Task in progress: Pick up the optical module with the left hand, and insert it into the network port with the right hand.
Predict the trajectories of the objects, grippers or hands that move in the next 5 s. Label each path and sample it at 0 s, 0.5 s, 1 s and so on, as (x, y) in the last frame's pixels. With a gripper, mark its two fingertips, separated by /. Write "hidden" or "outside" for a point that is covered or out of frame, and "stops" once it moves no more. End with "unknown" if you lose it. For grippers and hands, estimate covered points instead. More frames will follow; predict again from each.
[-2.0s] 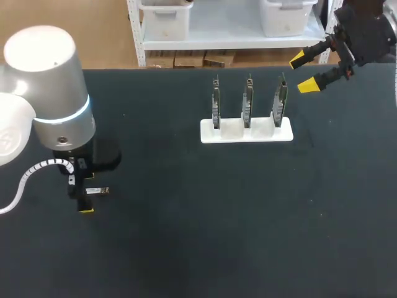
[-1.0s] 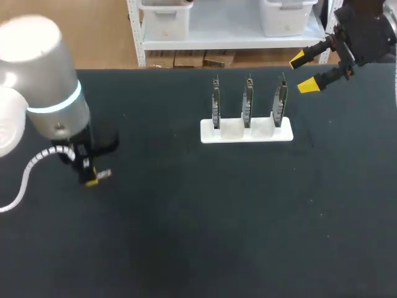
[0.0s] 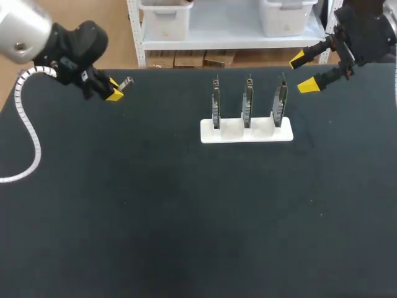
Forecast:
small silver optical module: (123, 86) (175, 51) (222, 20) (229, 22) (247, 28) (265, 34) (273, 37) (278, 39) (297, 48) (293, 55) (292, 61)
robot's left gripper: (117, 92)/(118, 96) (171, 50)/(172, 55) (219, 28)/(220, 32) (227, 20)/(227, 25) (263, 22)/(264, 26) (267, 39)/(267, 43) (269, 42)/(270, 46) (279, 51)/(279, 54) (296, 57)/(296, 60) (292, 63)/(292, 66) (291, 69)/(292, 72)

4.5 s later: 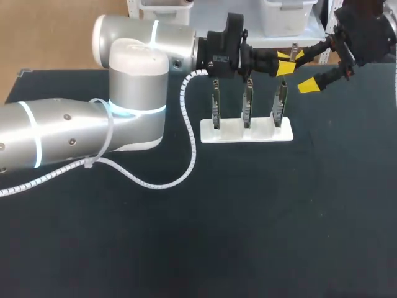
small silver optical module: (293, 55) (292, 61) (291, 65) (288, 63) (287, 62) (287, 62) (288, 64) (288, 64) (290, 65) stops
robot's left gripper: (292, 63)/(292, 66) (291, 69)/(292, 72) (291, 73)/(292, 76) (286, 71)/(287, 74) (285, 69)/(286, 72) (284, 70)/(285, 73) (285, 73)/(287, 76) (286, 72)/(287, 75) (286, 73)/(287, 76) stops

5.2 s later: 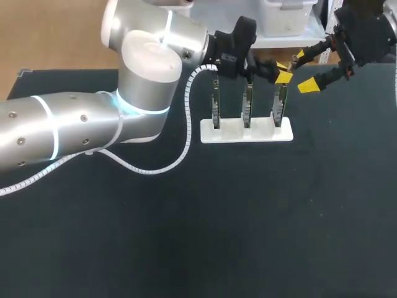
robot's left gripper: (288, 74)/(289, 77) (288, 74)/(289, 77) (288, 74)/(289, 77) (288, 74)/(289, 77) (288, 74)/(289, 77) (288, 74)/(289, 77) (288, 74)/(289, 77) (288, 74)/(289, 77) (288, 74)/(289, 77) (286, 68)/(291, 83) (286, 63)/(292, 86)
robot's right gripper: (299, 88)/(292, 66) (303, 86)/(296, 64) (314, 77)/(307, 53) (304, 68)/(298, 44) (299, 71)/(293, 48) (296, 72)/(288, 50) (296, 72)/(287, 51) (293, 68)/(289, 55) (291, 63)/(290, 60) stops

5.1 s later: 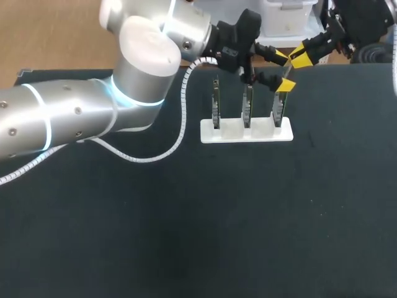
robot's left gripper: (286, 63)/(291, 86) (280, 64)/(286, 88) (279, 64)/(286, 87) (276, 67)/(284, 90) (275, 64)/(284, 87) stops

